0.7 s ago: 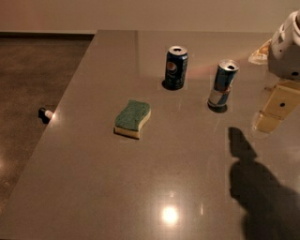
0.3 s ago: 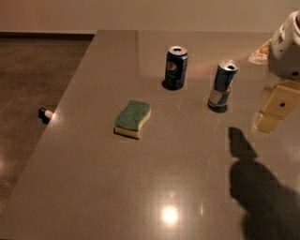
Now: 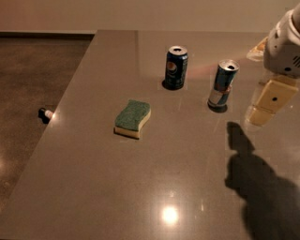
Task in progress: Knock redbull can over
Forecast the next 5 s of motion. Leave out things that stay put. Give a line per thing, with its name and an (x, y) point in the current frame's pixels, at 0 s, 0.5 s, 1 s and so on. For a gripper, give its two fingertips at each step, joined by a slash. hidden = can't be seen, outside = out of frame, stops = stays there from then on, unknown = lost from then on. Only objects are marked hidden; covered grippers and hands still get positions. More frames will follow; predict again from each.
blue and silver Red Bull can: (223, 86) (223, 86) (223, 86) (223, 86) (222, 85) (222, 85) (227, 84) (237, 88) (247, 101) (249, 109) (249, 118)
robot gripper: (252, 128)/(248, 56) (239, 114)/(246, 52) (229, 105)/(243, 53) (223, 99)/(239, 57) (220, 94)/(234, 64) (217, 89)/(228, 70) (221, 87)/(231, 73) (230, 92)/(237, 78) (242, 106)/(245, 90) (245, 116)/(246, 99) (243, 124)/(245, 107)

